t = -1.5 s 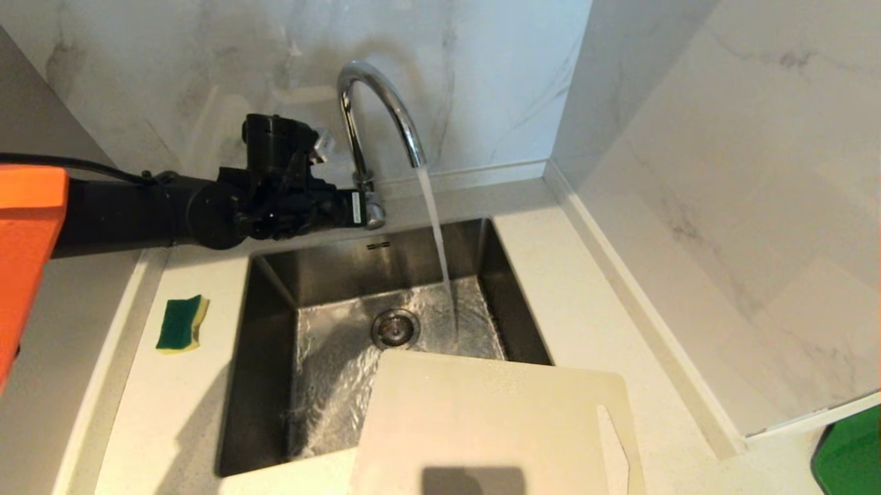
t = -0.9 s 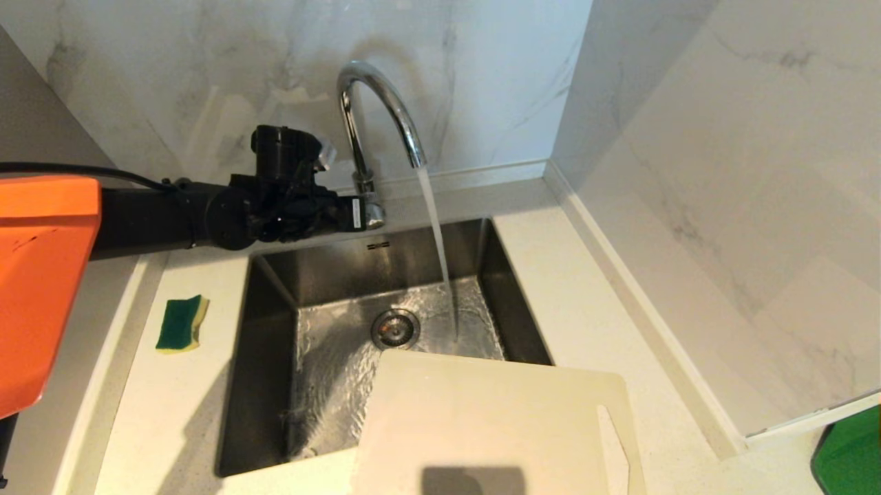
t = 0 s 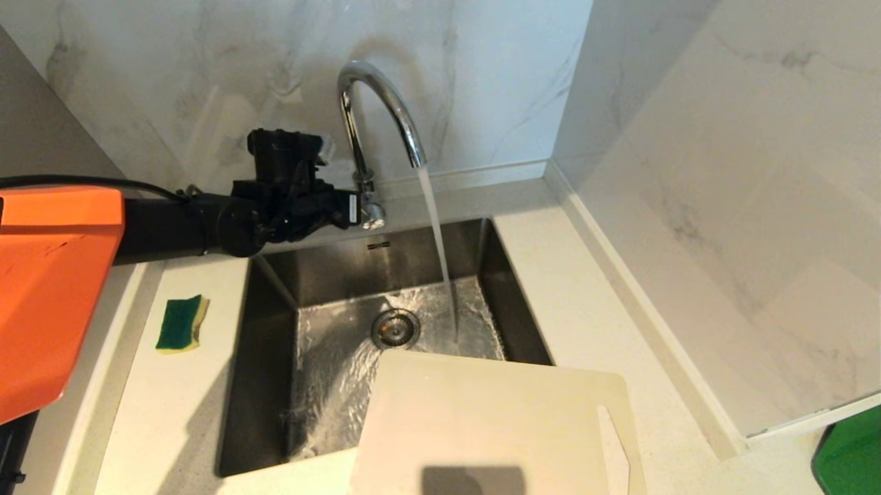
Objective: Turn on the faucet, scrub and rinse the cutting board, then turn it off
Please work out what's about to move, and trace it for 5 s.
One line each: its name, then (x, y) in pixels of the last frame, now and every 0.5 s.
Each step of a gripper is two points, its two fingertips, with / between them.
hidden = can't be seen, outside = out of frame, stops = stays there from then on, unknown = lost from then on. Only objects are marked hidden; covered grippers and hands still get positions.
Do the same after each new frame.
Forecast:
robot's left gripper: (353, 200)/(353, 200) (347, 219)/(348, 219) (351, 209)/(352, 209) (355, 209)/(356, 209) (358, 206)/(359, 206) (359, 197)/(360, 197) (353, 215)/(354, 215) (361, 203)/(362, 204) (365, 199)/(366, 199) (360, 200)/(361, 200) (355, 196)/(356, 196)

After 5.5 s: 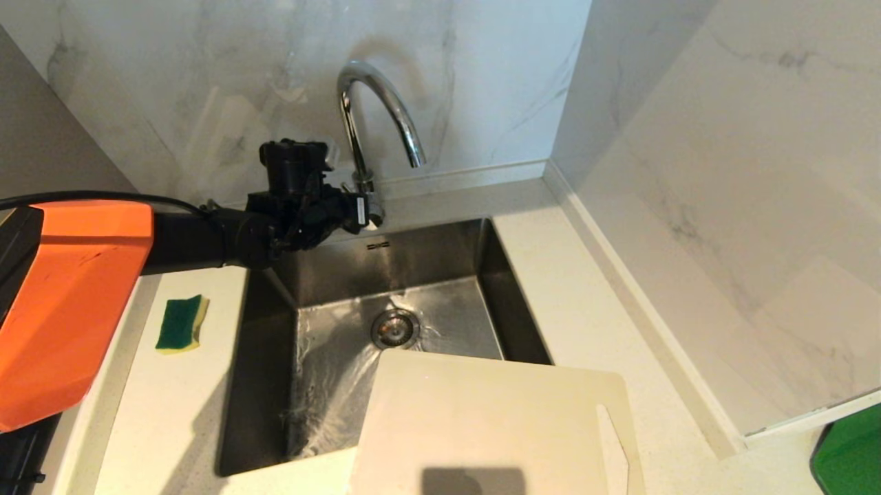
robot's left gripper: (352, 199)/(353, 199) (341, 197)/(342, 197) (287, 176)/(288, 176) (147, 153)/(148, 153) outside outside outside outside outside outside outside

